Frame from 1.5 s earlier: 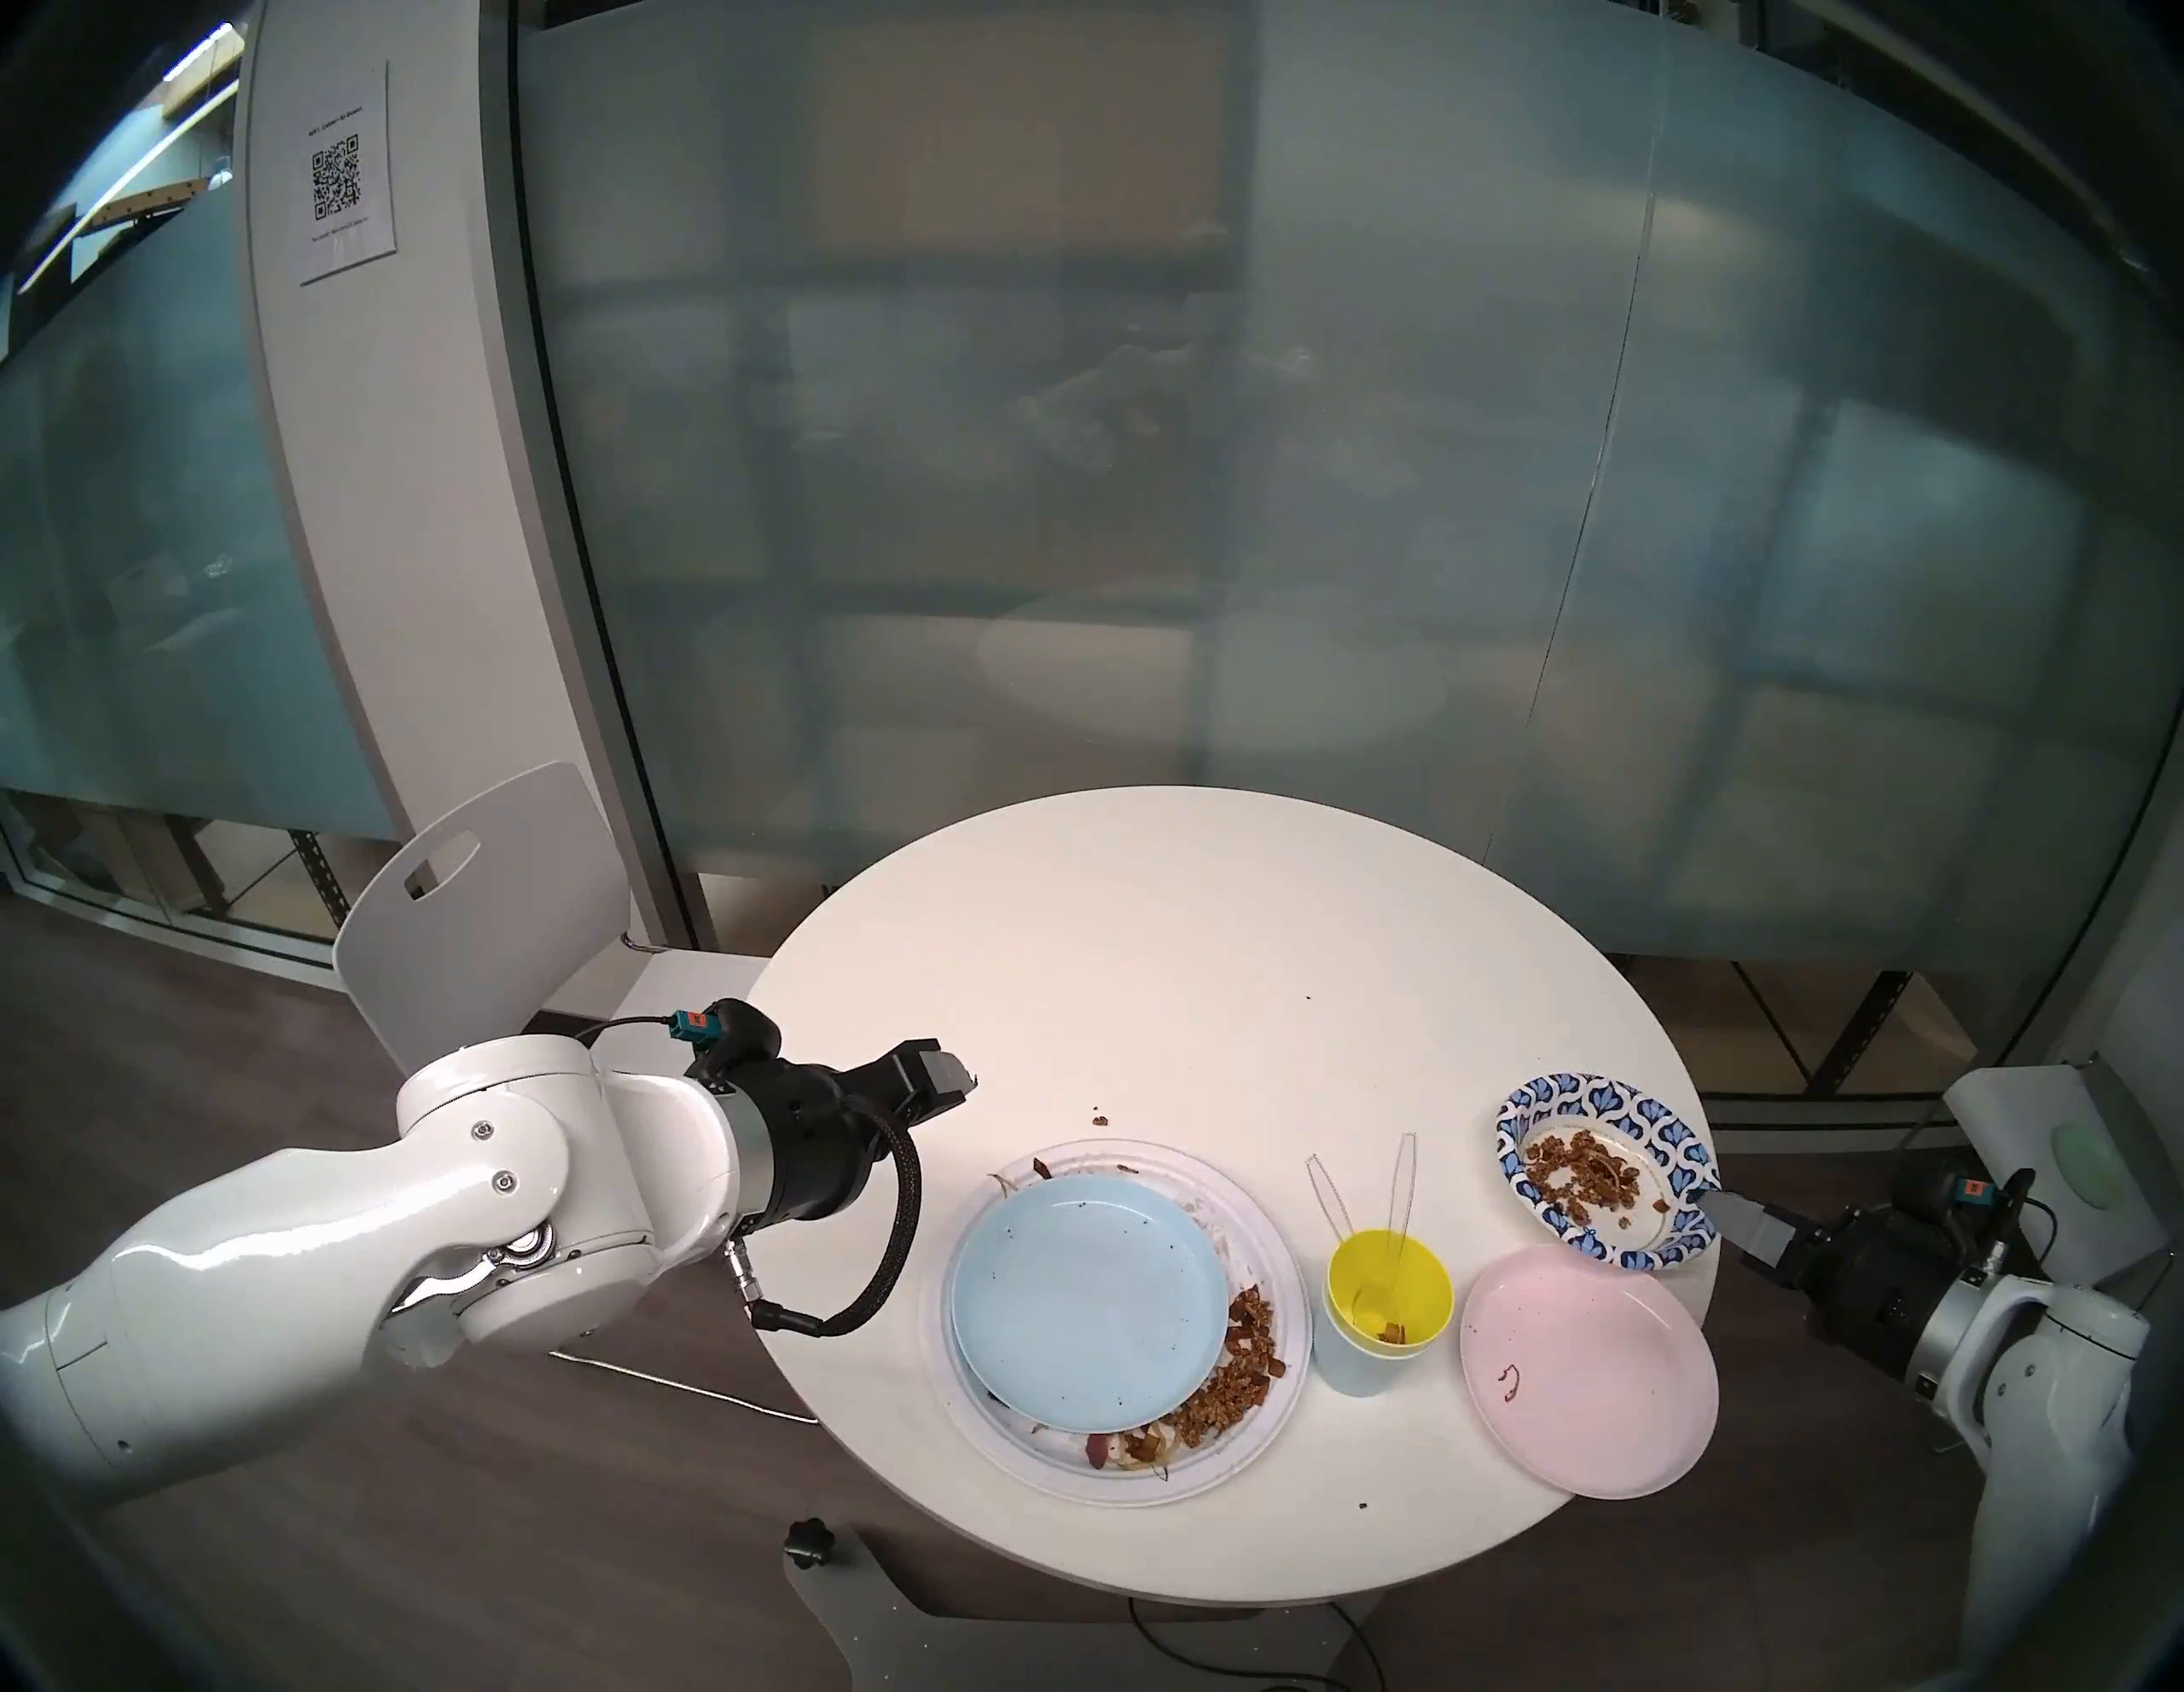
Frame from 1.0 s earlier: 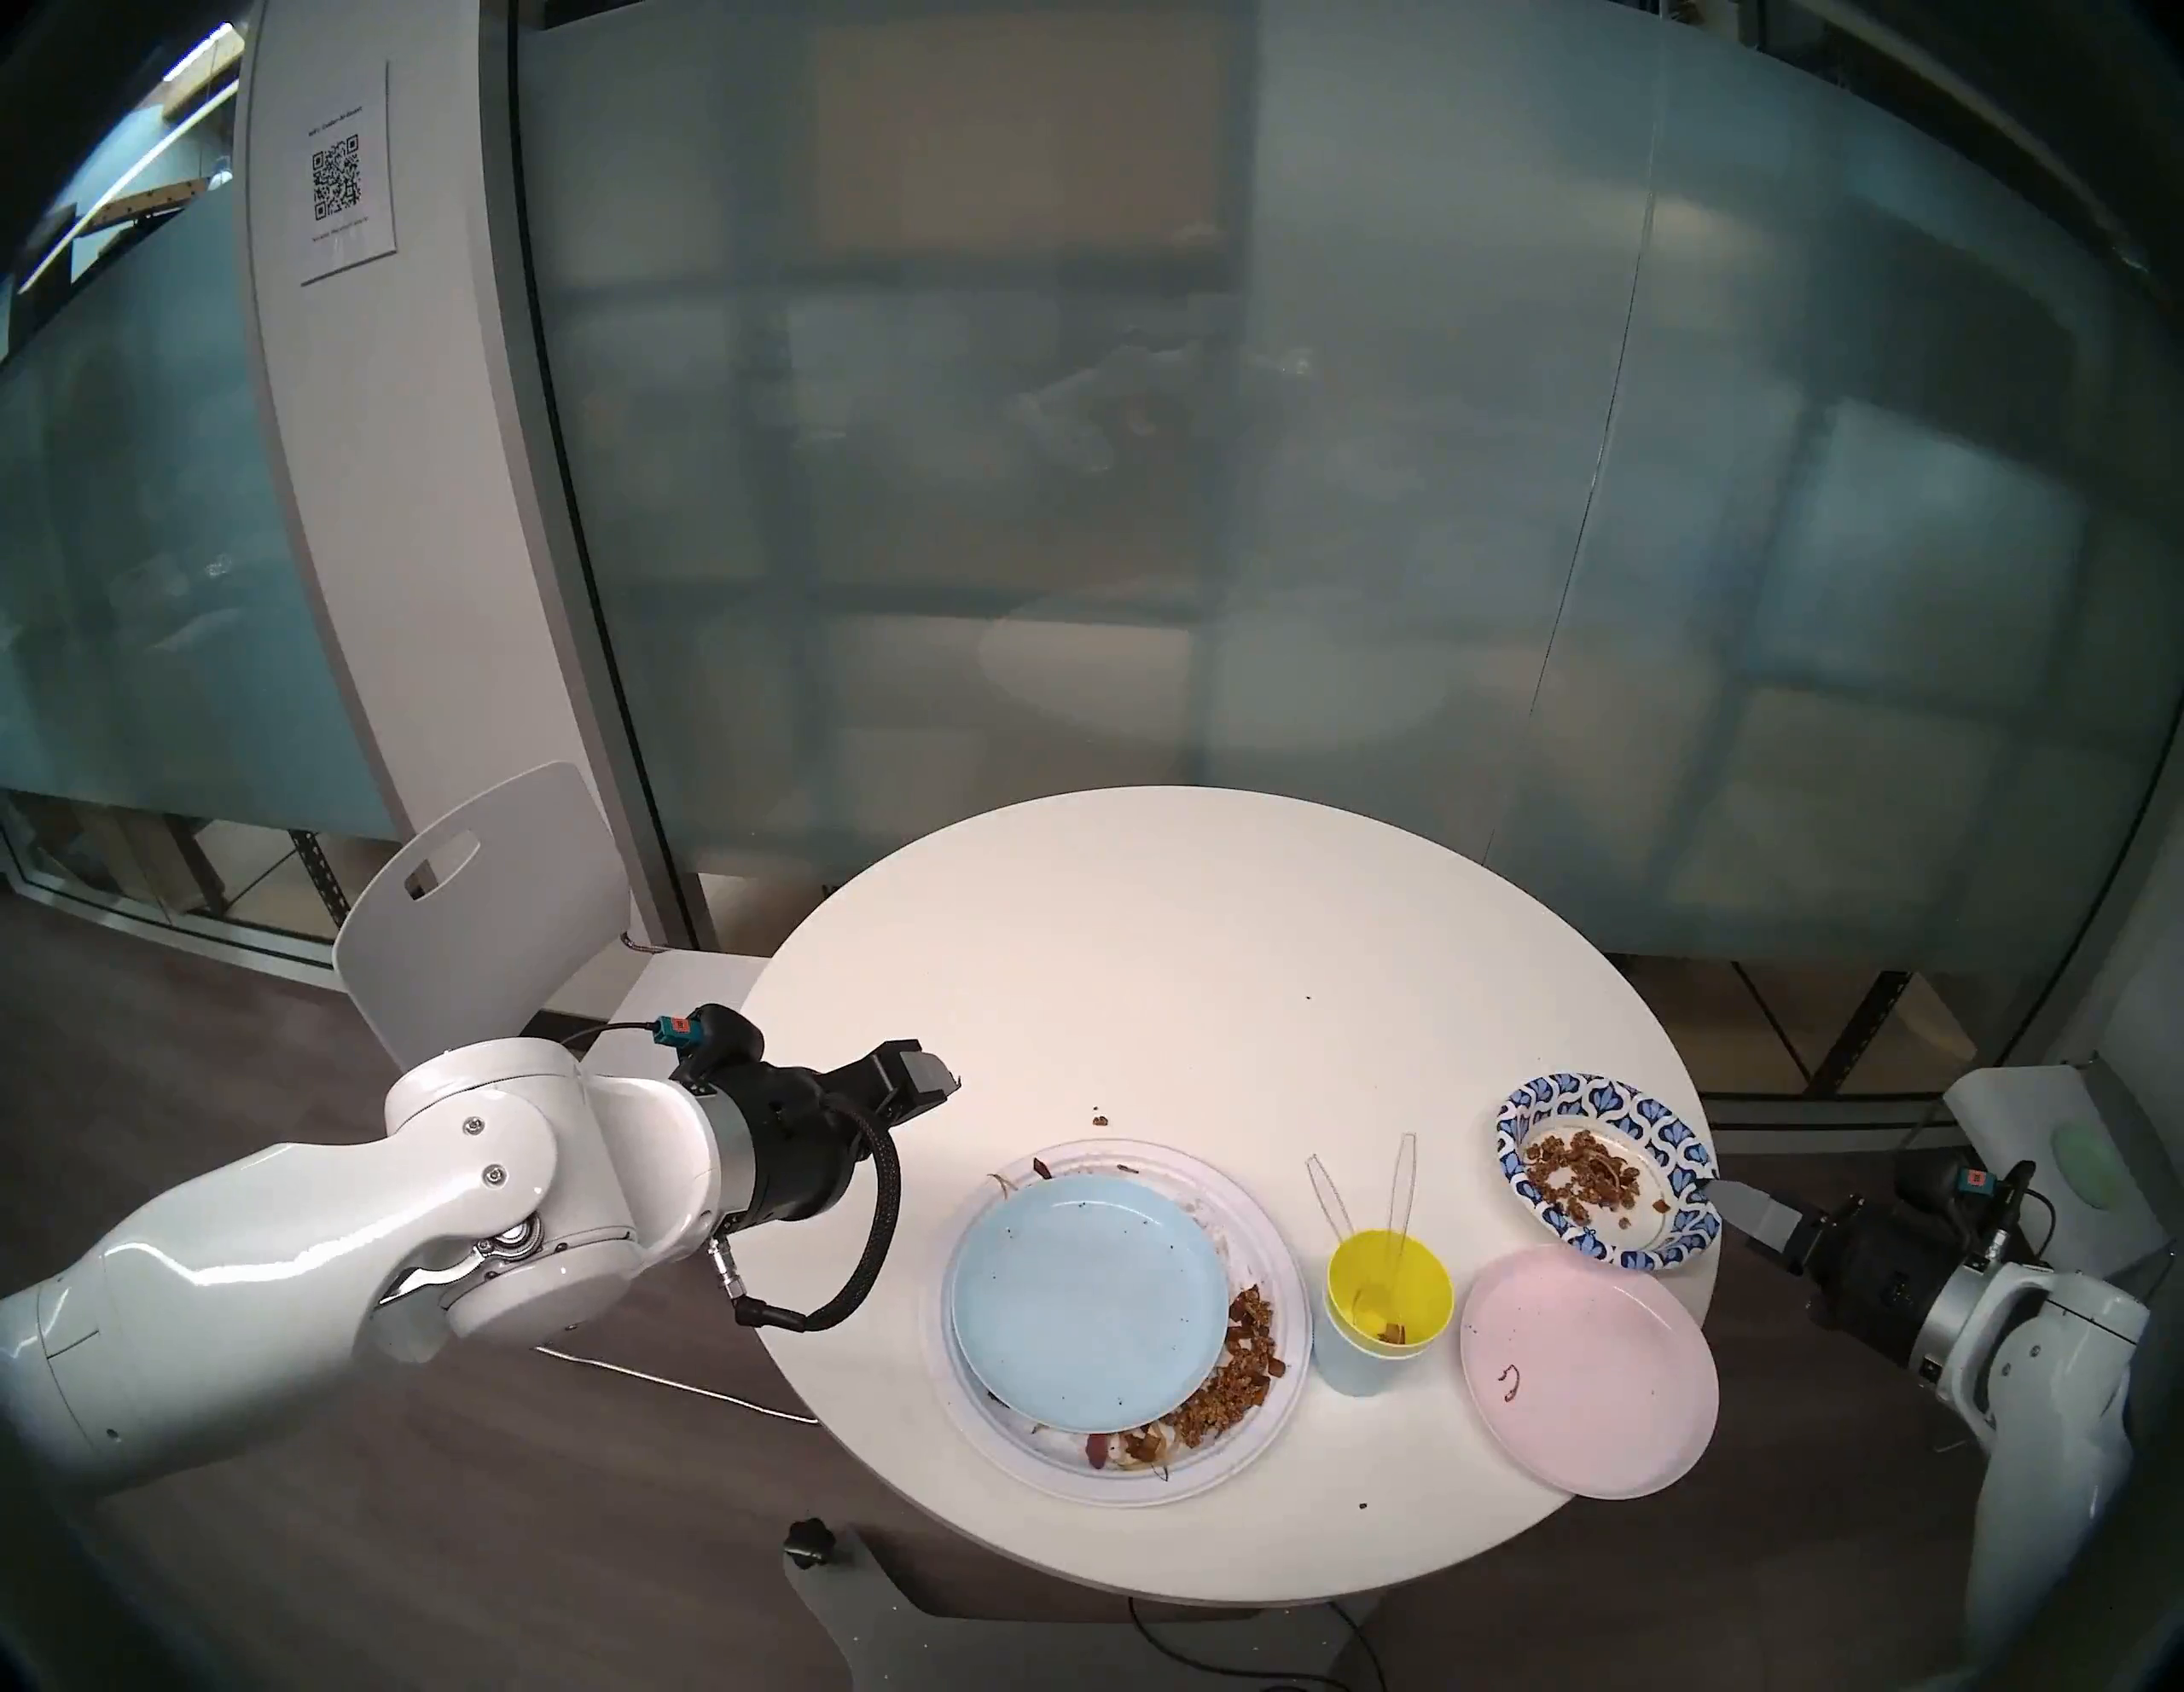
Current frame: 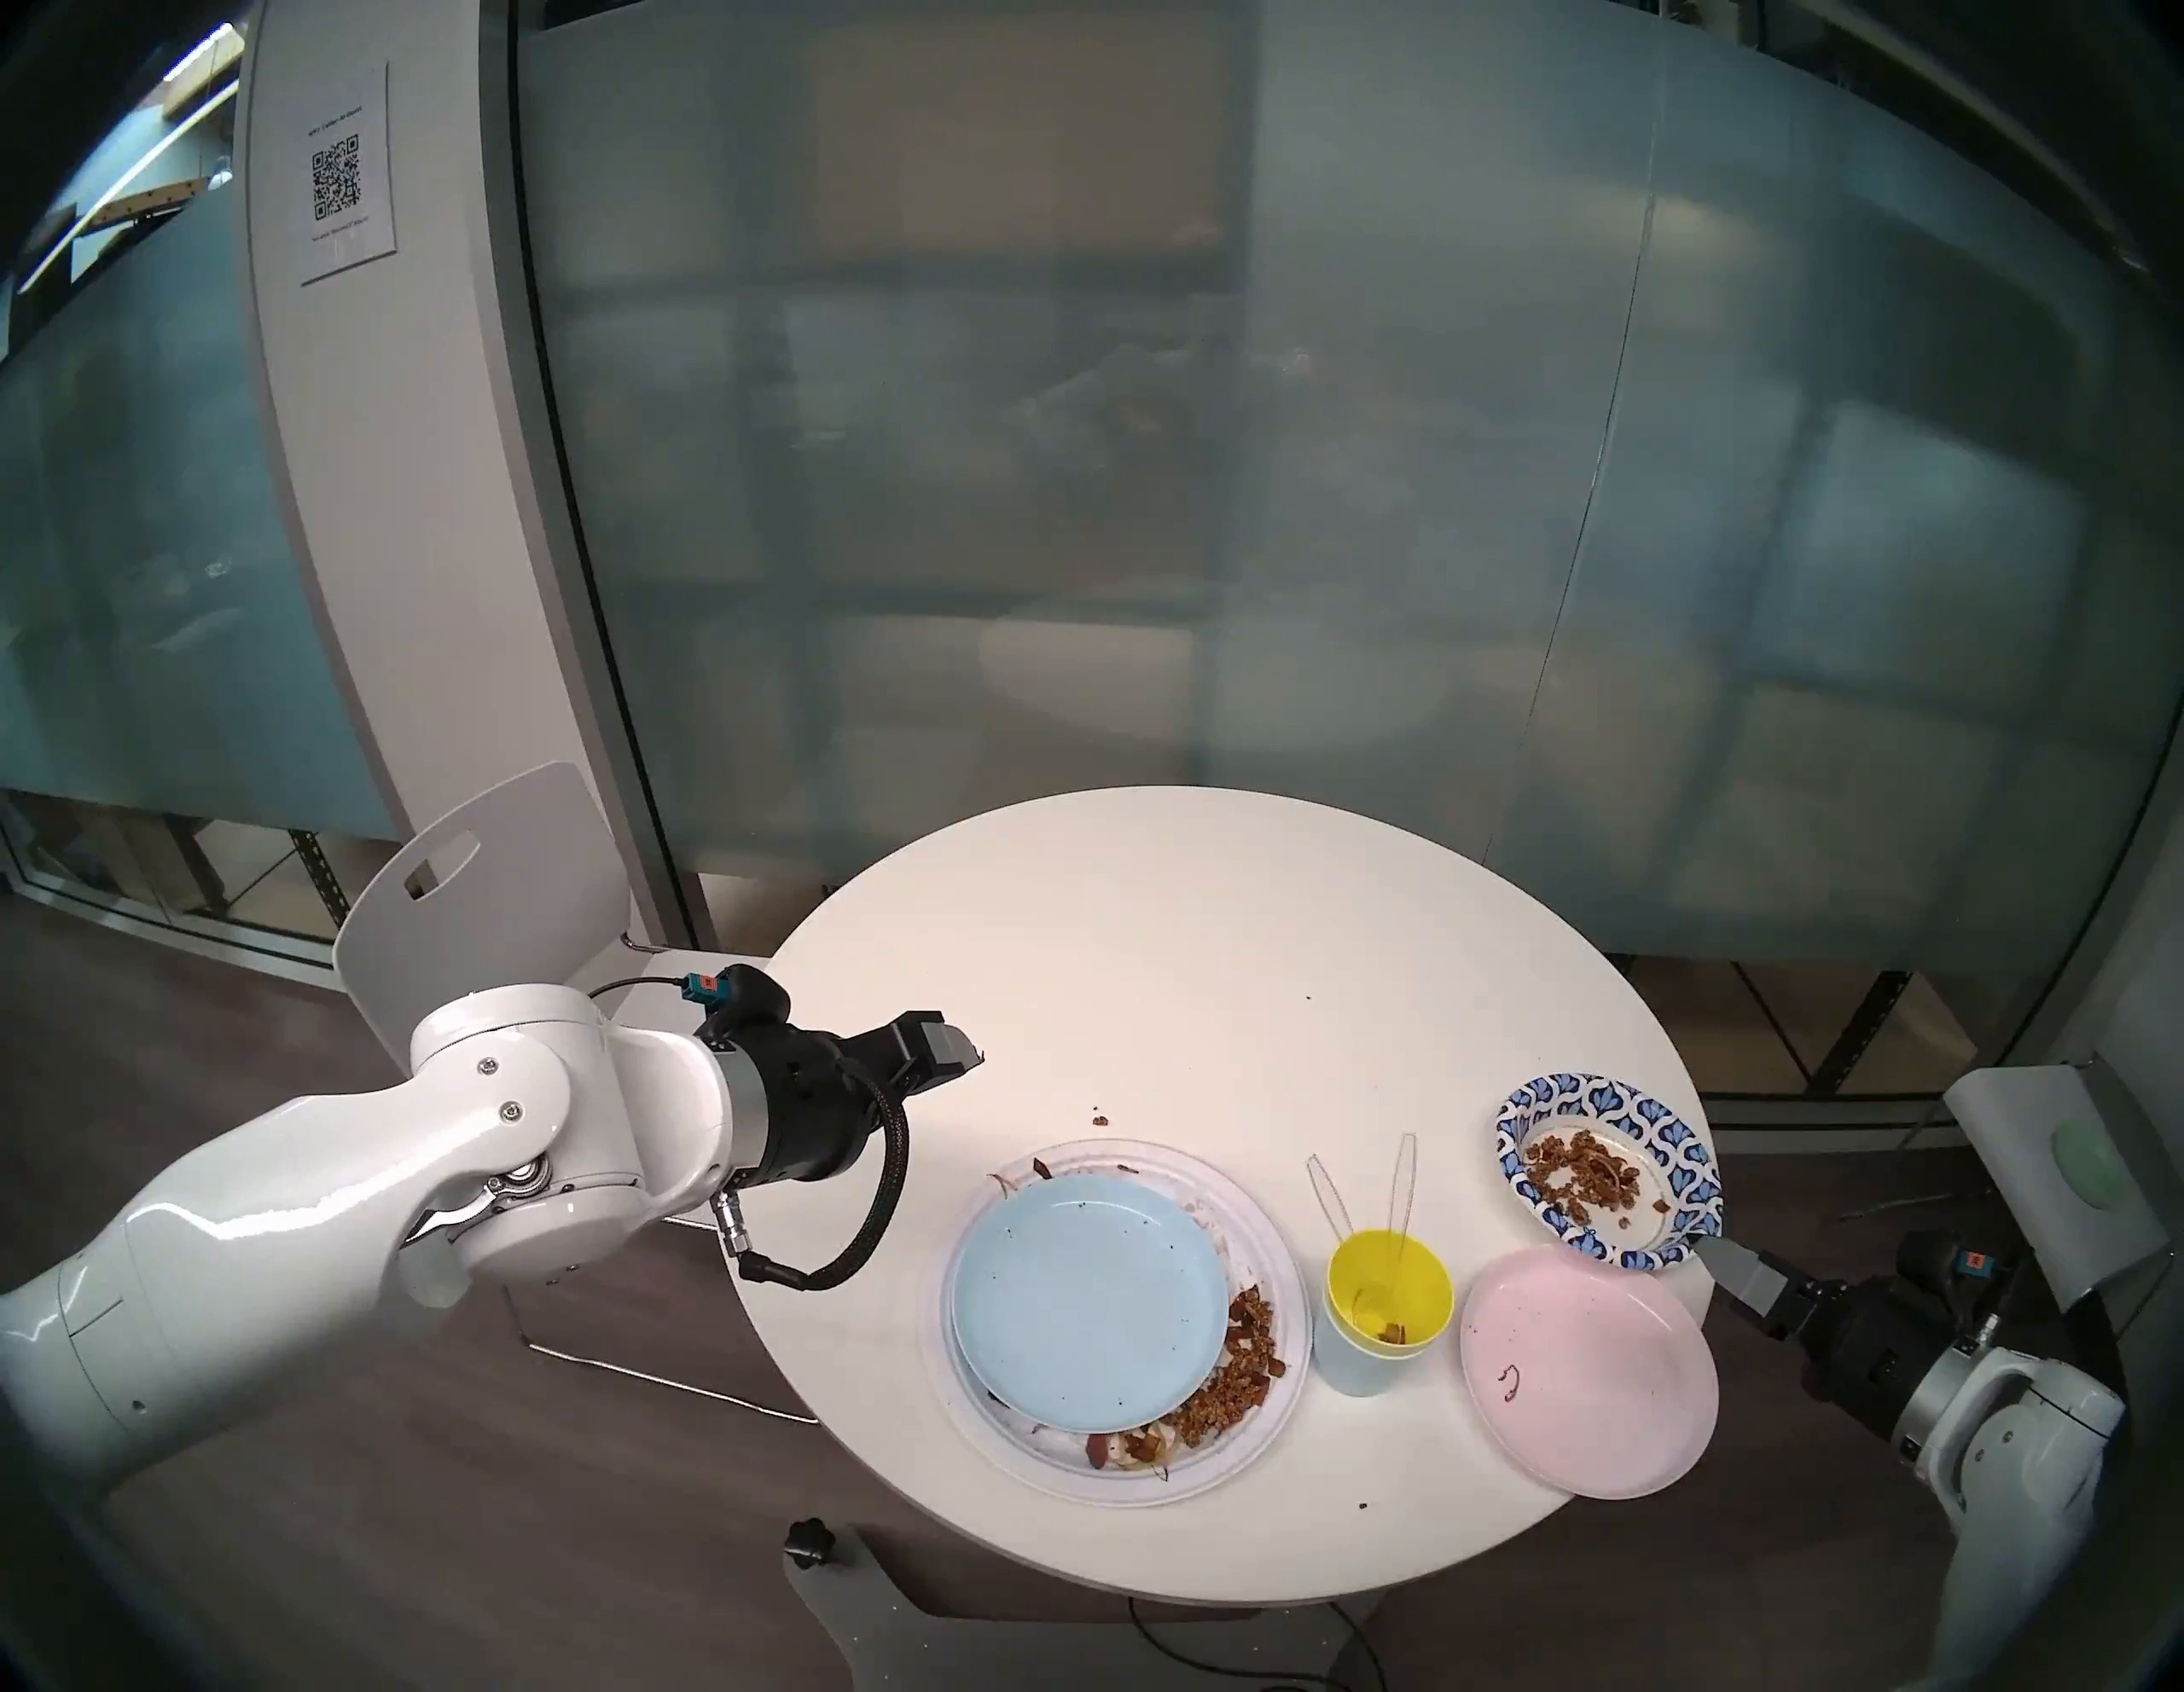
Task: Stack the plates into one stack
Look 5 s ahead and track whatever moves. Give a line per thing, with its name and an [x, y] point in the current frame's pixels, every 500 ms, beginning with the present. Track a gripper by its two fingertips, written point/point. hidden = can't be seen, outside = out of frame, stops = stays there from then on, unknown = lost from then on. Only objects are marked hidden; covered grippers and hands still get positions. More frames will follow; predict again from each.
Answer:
robot's right gripper: [1735, 1263]/[1698, 1244] [1744, 1275]/[1694, 1250] [1746, 1273]/[1699, 1244] [1752, 1250]/[1710, 1217] [1725, 1244]/[1685, 1208] [1719, 1253]/[1677, 1218] [1702, 1239]/[1658, 1206] [1688, 1234]/[1639, 1206] [1685, 1219]/[1637, 1198] [1670, 1209]/[1640, 1197] [1671, 1194]/[1648, 1186]

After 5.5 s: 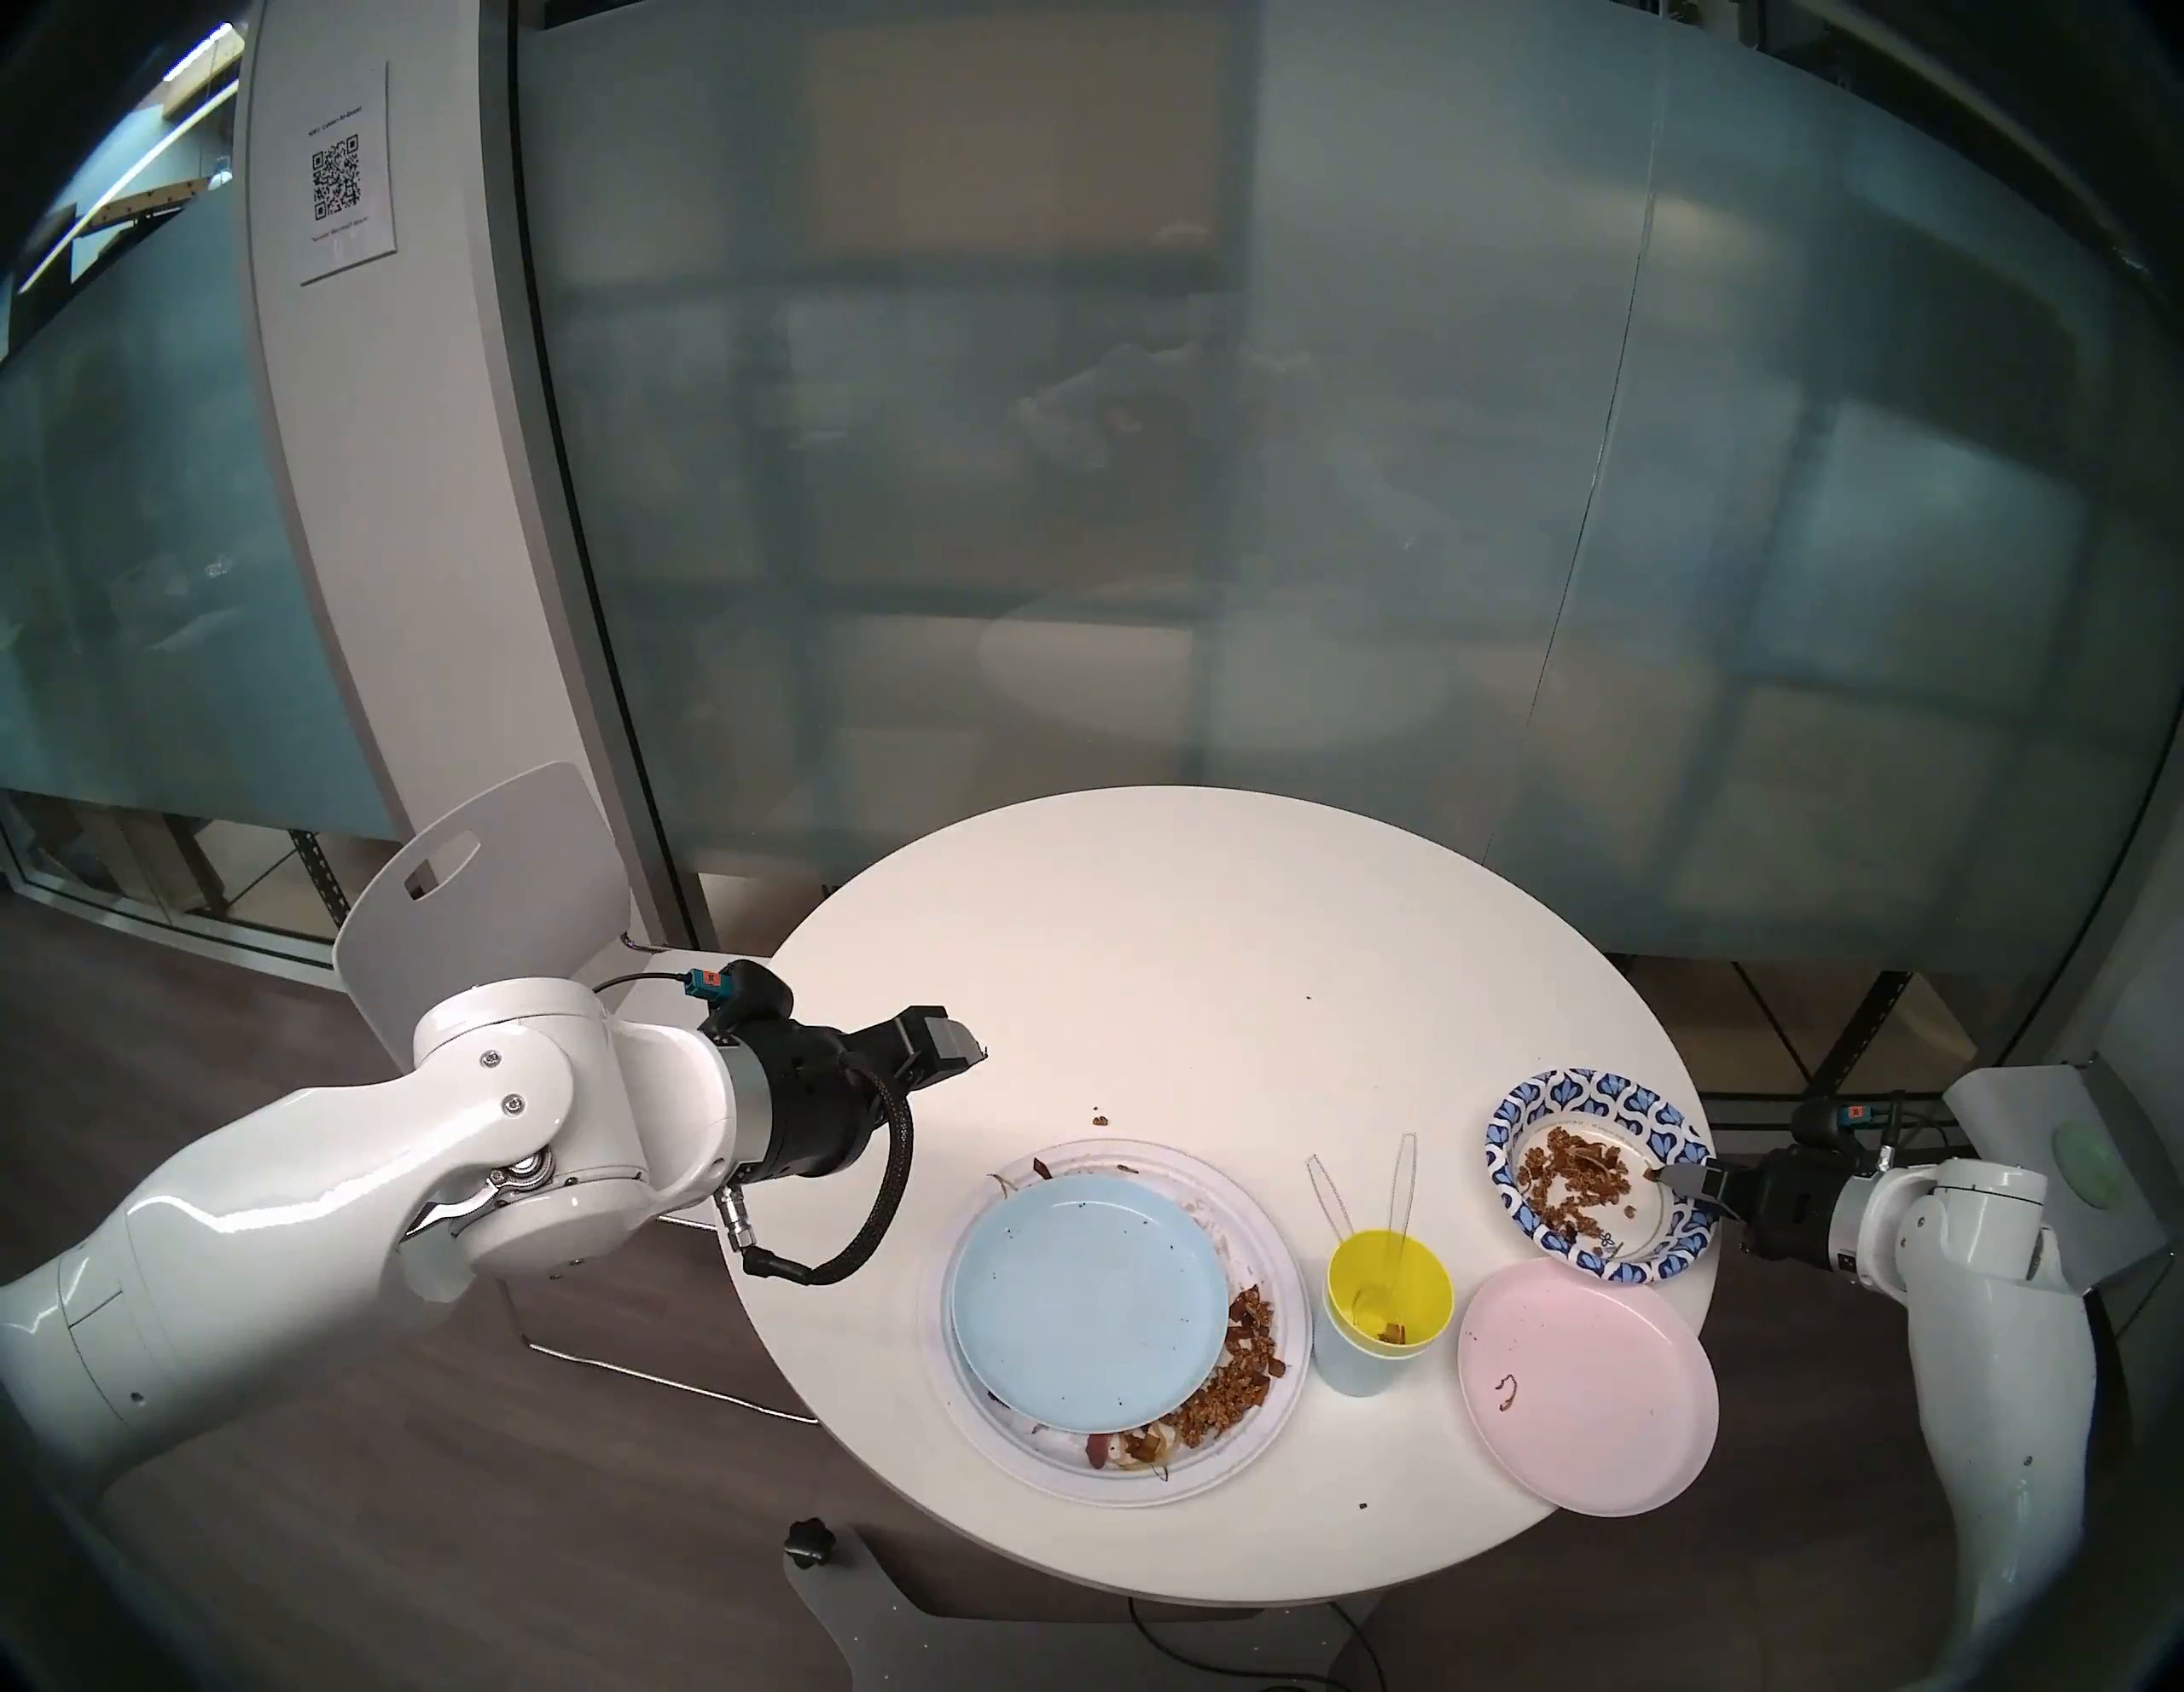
blue patterned paper bowl: [1600, 1177] [1621, 1167] [1669, 1173] [1676, 1187] [1651, 1259] [1626, 1331] [1609, 1372] [1604, 1366] [1599, 1360] [1604, 1347] [1607, 1341]
robot's right gripper: [1665, 1175]/[1649, 1169] [1686, 1152]/[1677, 1148] [1731, 1168]/[1727, 1165] [1735, 1181]/[1732, 1178] [1706, 1266]/[1703, 1263] [1696, 1337]/[1692, 1335] [1668, 1341]/[1664, 1339] [1677, 1311]/[1665, 1306] [1644, 1302]/[1632, 1296] [1652, 1261]/[1624, 1250] [1662, 1242]/[1619, 1228]

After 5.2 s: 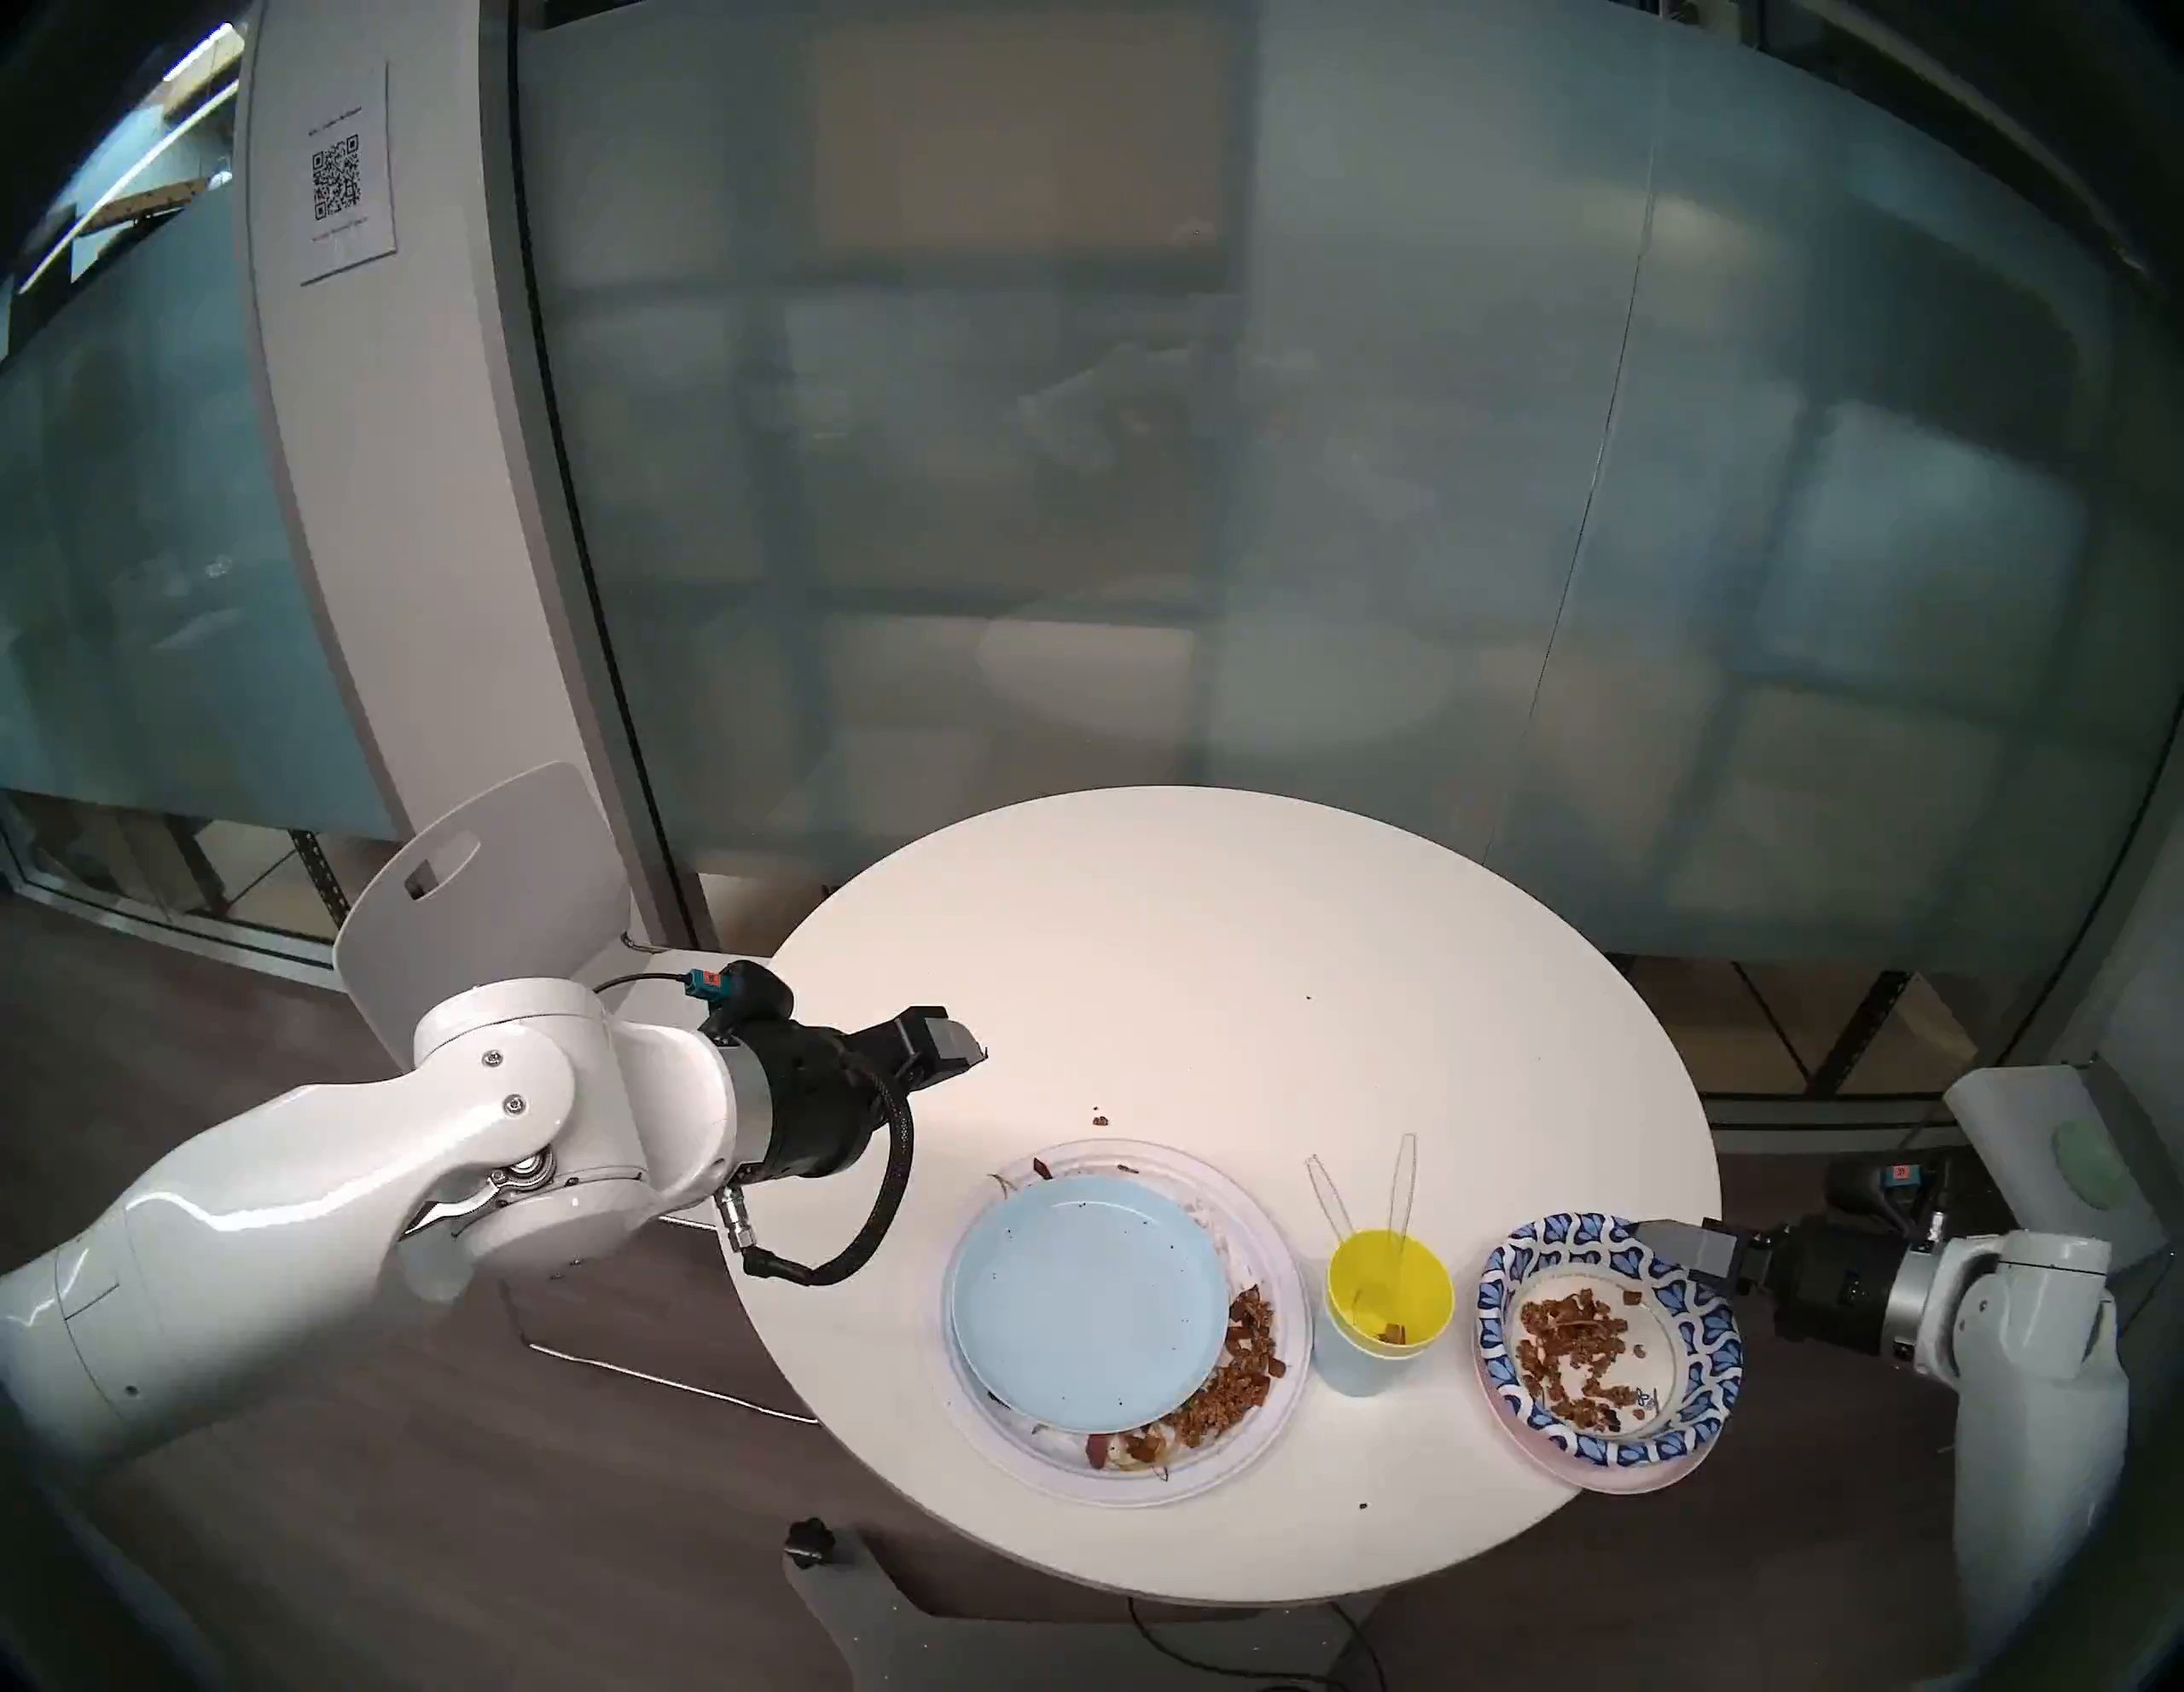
blue patterned paper bowl: [1607, 1341] [1610, 1341] [1611, 1341] [1611, 1341] [1611, 1341] [1611, 1341] [1610, 1340] [1602, 1333] [1582, 1315] [1574, 1309] [1566, 1303]
robot's right gripper: [1675, 1240]/[1629, 1227] [1728, 1241]/[1682, 1229] [1758, 1296]/[1713, 1283] [1774, 1347]/[1731, 1334] [1769, 1418]/[1734, 1408] [1753, 1468]/[1724, 1458] [1738, 1463]/[1711, 1450] [1721, 1440]/[1695, 1426] [1701, 1411]/[1675, 1396] [1693, 1400]/[1666, 1382] [1675, 1401]/[1648, 1383]

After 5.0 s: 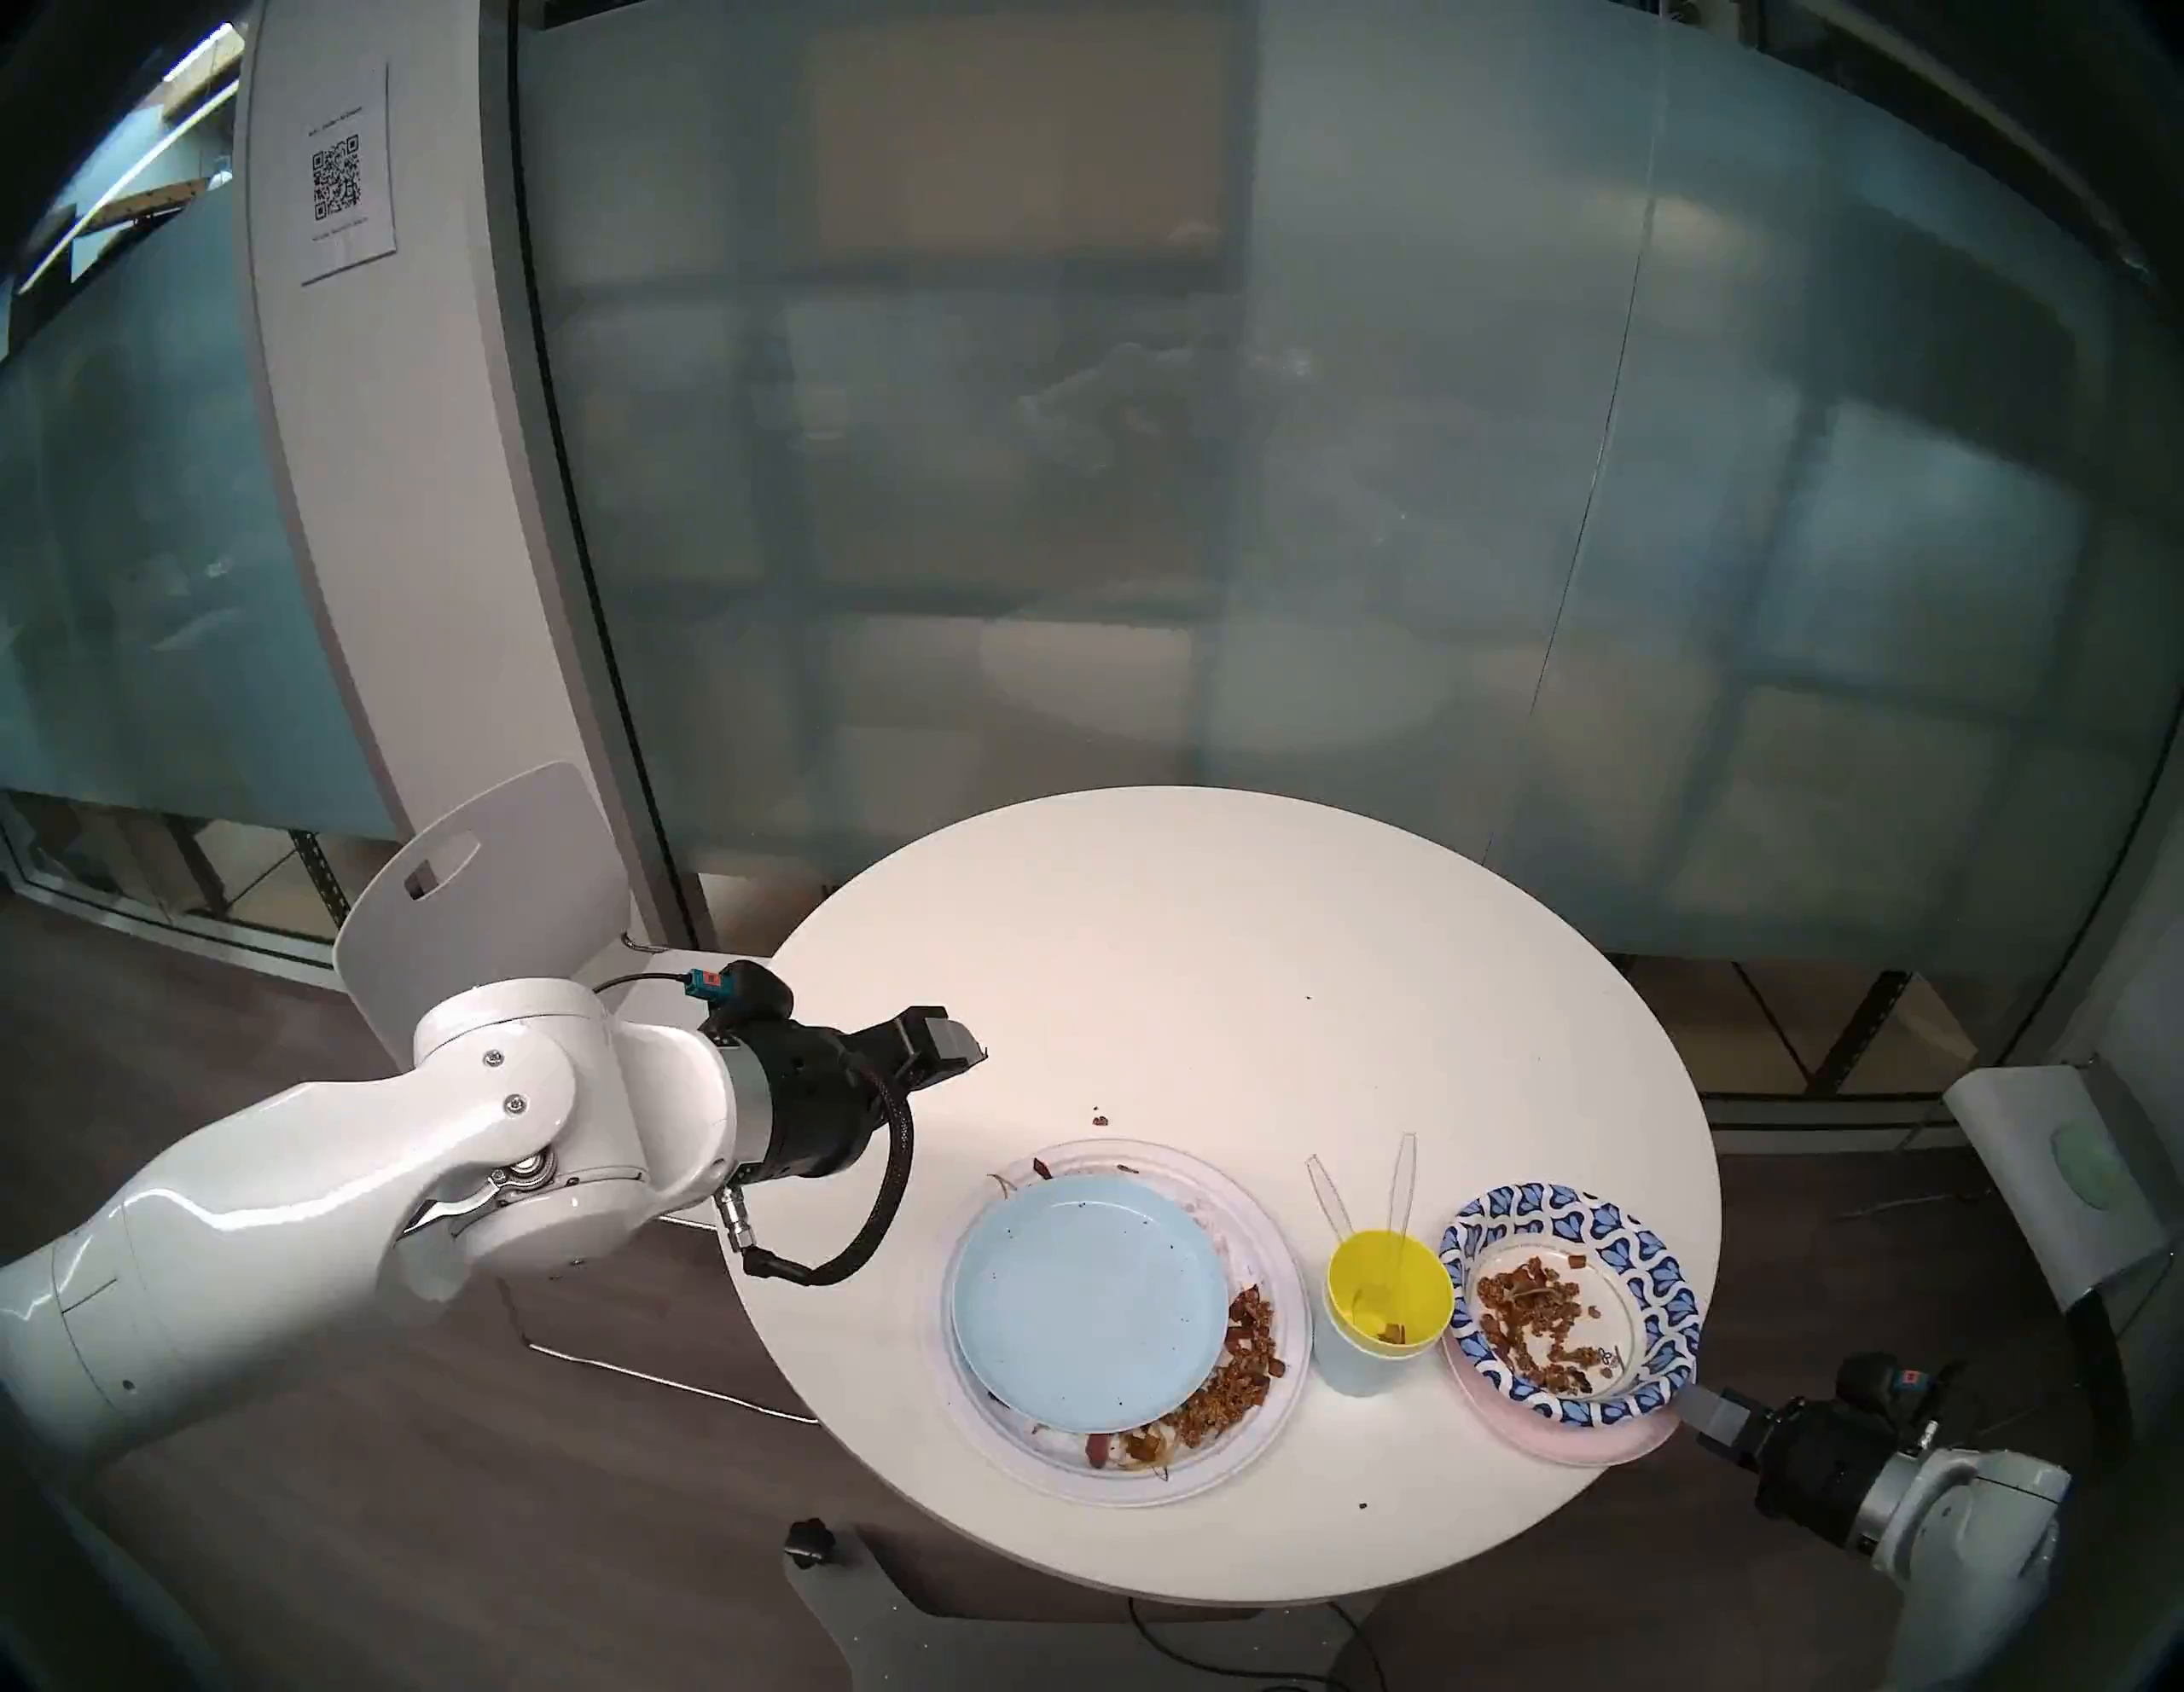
blue patterned paper bowl: [1566, 1303] [1558, 1303] [1566, 1334] [1576, 1366] [1585, 1391] [1601, 1378] [1635, 1328] [1654, 1279] [1666, 1228] [1650, 1177] [1571, 1156]
pink plate: [1563, 1344] [1558, 1340] [1566, 1371] [1580, 1392] [1593, 1407] [1611, 1390] [1642, 1345] [1660, 1296] [1670, 1245] [1653, 1194] [1577, 1167]
robot's right gripper: [1675, 1401]/[1648, 1383] [1664, 1393]/[1638, 1377] [1672, 1388]/[1654, 1378] [1688, 1394]/[1674, 1386] [1681, 1383]/[1679, 1381] [1707, 1356]/[1705, 1355] [1729, 1309]/[1728, 1307] [1754, 1259]/[1753, 1258] [1768, 1202]/[1766, 1201] [1749, 1132]/[1748, 1132] [1652, 1086]/[1652, 1085]

